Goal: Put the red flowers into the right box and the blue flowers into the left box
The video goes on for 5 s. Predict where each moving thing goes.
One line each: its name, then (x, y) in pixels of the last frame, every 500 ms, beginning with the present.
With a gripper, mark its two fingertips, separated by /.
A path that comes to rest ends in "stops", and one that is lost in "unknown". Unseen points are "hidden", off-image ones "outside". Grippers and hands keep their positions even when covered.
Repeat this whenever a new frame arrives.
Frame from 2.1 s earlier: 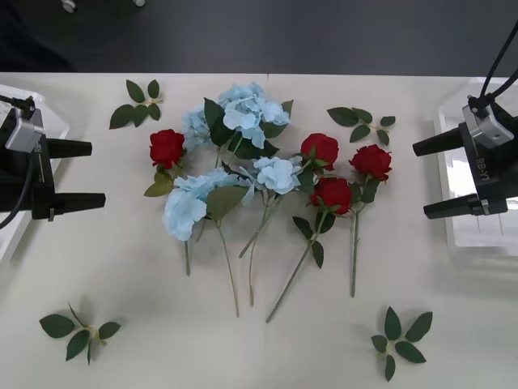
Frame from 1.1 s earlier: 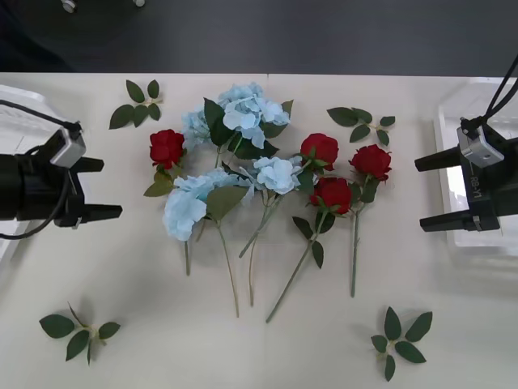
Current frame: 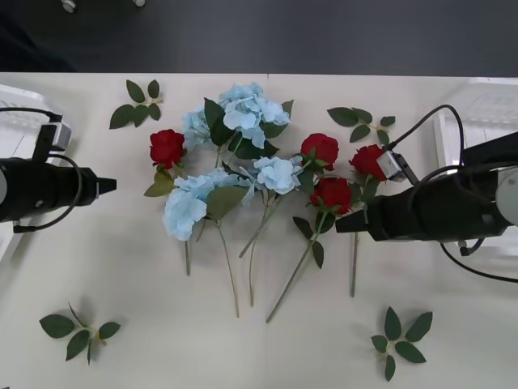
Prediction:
red rose: (172, 188) (172, 188) (172, 188) (172, 188) (171, 188) (166, 181) (160, 174) (150, 134) (139, 93) (160, 92) (173, 88)
red rose: (365, 203) (365, 203) (365, 203) (365, 203) (365, 203) (367, 203) (369, 203) (418, 162) (468, 122) (500, 96) (514, 107)
left gripper: (113, 183)/(117, 186) (143, 185)/(149, 188) (172, 186)/(181, 190) (176, 186)/(190, 188) (173, 189)/(190, 190) (175, 182)/(186, 184) (177, 175)/(182, 177) (168, 148)/(172, 152) (158, 122)/(161, 126) (176, 136)/(179, 143) (191, 144)/(194, 154)
right gripper: (343, 223)/(336, 226) (350, 225)/(336, 229) (356, 228)/(337, 232) (363, 220)/(339, 221) (363, 221)/(341, 223) (364, 220)/(350, 221) (365, 218)/(359, 219) (413, 182)/(408, 184) (461, 147)/(456, 150) (503, 125)/(500, 129) outside

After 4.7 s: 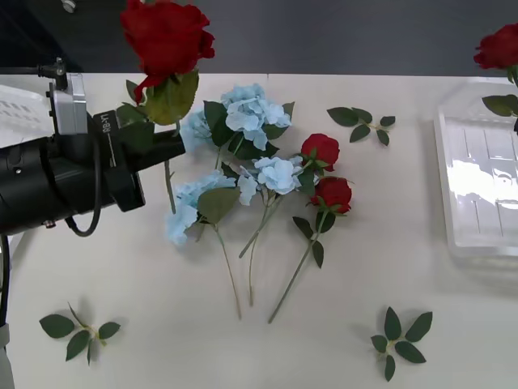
red rose: (163, 88) (180, 88) (226, 89) (288, 66) (304, 68) (304, 68) (304, 68) (304, 68) (304, 68) (306, 63) (323, 49)
red rose: (510, 97) (516, 113) hidden (515, 150) stops
left gripper: (181, 140)/(185, 148) (198, 147)/(200, 157) (236, 149)/(237, 161) (290, 116)/(287, 130) (307, 118)/(303, 133) (307, 118)/(303, 133) (307, 118)/(303, 133) (307, 118)/(303, 133) (307, 118)/(303, 133) (308, 115)/(303, 136) (311, 102)/(300, 151)
right gripper: (516, 124)/(515, 128) outside outside outside (516, 122)/(499, 139) (430, 135)/(406, 157) (353, 147)/(325, 173) (318, 154)/(296, 177) (283, 161)/(266, 181) (260, 165)/(251, 179) (271, 159)/(267, 166)

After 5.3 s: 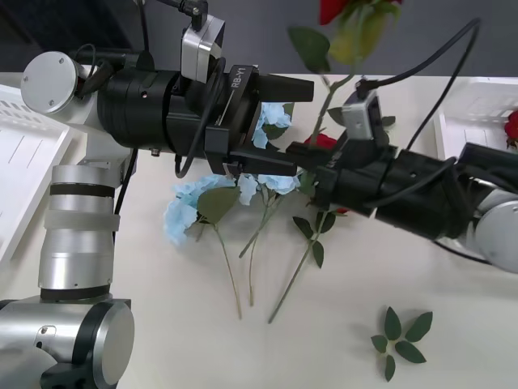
red rose: (346, 39) (508, 45) hidden hidden (516, 166) (509, 158) (483, 156) stops
blue hydrangea: (206, 224) (206, 224) (206, 224) (206, 224) (206, 224) (206, 224) (207, 224) (209, 224) (211, 225) (216, 227) (205, 203)
left gripper: (313, 91)/(296, 165) (304, 93)/(295, 162) (228, 134)/(253, 171) (215, 191)/(231, 203) (210, 220)/(231, 224) (209, 245)/(231, 250) (222, 249)/(249, 252) (222, 253)/(249, 257) (224, 256)/(243, 260) (229, 260)/(237, 262) (221, 243)/(227, 246)
right gripper: (291, 148)/(287, 154) (443, 105)/(439, 111) outside outside (503, 191)/(499, 196) (488, 194)/(483, 199) (483, 176)/(468, 187) (455, 156)/(449, 165) (420, 161)/(426, 172) (364, 210)/(359, 214) (348, 217)/(338, 220)

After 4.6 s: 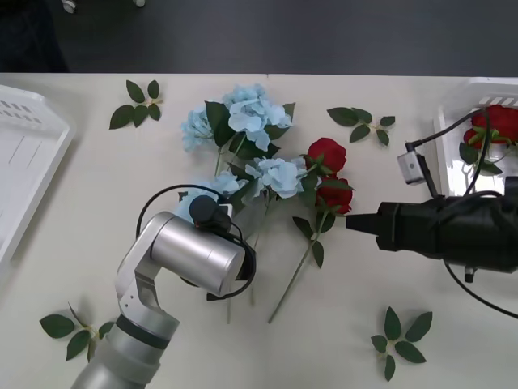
red rose: (316, 235) (316, 235) (316, 235) (316, 235) (316, 235) (316, 235) (316, 235) (316, 235) (316, 235) (332, 218) (351, 196)
blue hydrangea: (217, 227) (203, 198) (171, 170) (65, 141) (10, 124) (2, 131) (1, 143) (3, 165) stops
left gripper: (230, 260)/(236, 263) (219, 239)/(225, 241) (193, 218)/(199, 220) (94, 190)/(100, 192) outside outside outside outside (109, 157)/(119, 160) (146, 160)/(157, 163) (193, 165)/(205, 166)
right gripper: (353, 220)/(346, 222) (347, 216)/(337, 219) (344, 215)/(331, 218) (340, 221)/(323, 223) (328, 227)/(308, 226) (323, 230)/(301, 225) (320, 231)/(296, 223) (318, 232)/(293, 222) (312, 229)/(301, 223) (323, 209)/(316, 205) (339, 186)/(333, 182)

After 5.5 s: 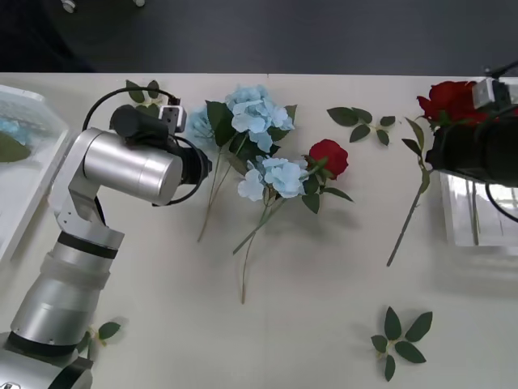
red rose: (432, 154) (505, 130) hidden hidden hidden hidden hidden hidden hidden hidden hidden
blue hydrangea: (219, 150) (219, 150) (219, 150) (220, 150) (221, 151) (221, 151) (222, 152) (200, 128) (113, 133) (29, 142) (5, 152)
left gripper: (197, 165)/(212, 168) (210, 173)/(227, 175) (206, 176)/(223, 178) (208, 176)/(225, 180) (209, 177)/(225, 181) (213, 178)/(224, 181) (218, 178)/(223, 181) (197, 162)/(203, 165) (107, 170)/(113, 173) (36, 180)/(41, 182) outside
right gripper: (431, 160)/(426, 157) outside outside outside outside outside (516, 159)/(513, 163) (437, 133)/(425, 137) (380, 144)/(365, 140) (343, 163)/(325, 149) (330, 183)/(311, 165)

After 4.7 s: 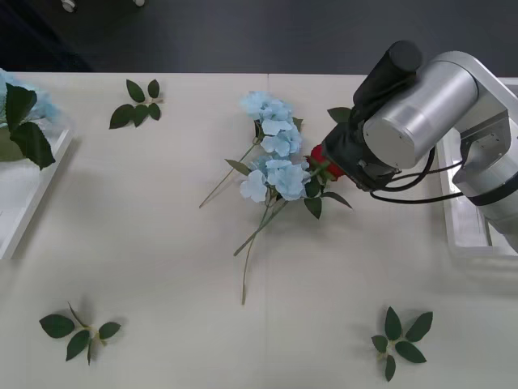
red rose: (305, 186) (305, 186) (306, 186) (305, 186) (304, 186) (303, 184) (317, 172) (340, 168) (366, 176) (379, 180) (381, 180)
blue hydrangea: (10, 142) (2, 158) (9, 163) (13, 166) stops
blue hydrangea: (267, 207) (267, 207) (267, 207) (267, 207) (266, 207) (265, 206) (291, 200) (323, 200) (348, 208) (359, 213) (360, 213)
left gripper: outside outside outside outside outside (176, 143)/(185, 145) (228, 133)/(242, 136) (243, 144)/(260, 150) (245, 158)/(264, 168) (244, 165)/(262, 176) (243, 167)/(256, 176)
right gripper: (340, 168)/(321, 152) (324, 193)/(303, 173) (322, 186)/(303, 166) (319, 182)/(303, 164) (316, 183)/(305, 171) (312, 182)/(306, 175) (327, 169)/(321, 164) (352, 162)/(346, 157) (375, 168)/(356, 154) (392, 161)/(365, 140) (409, 156)/(386, 140)

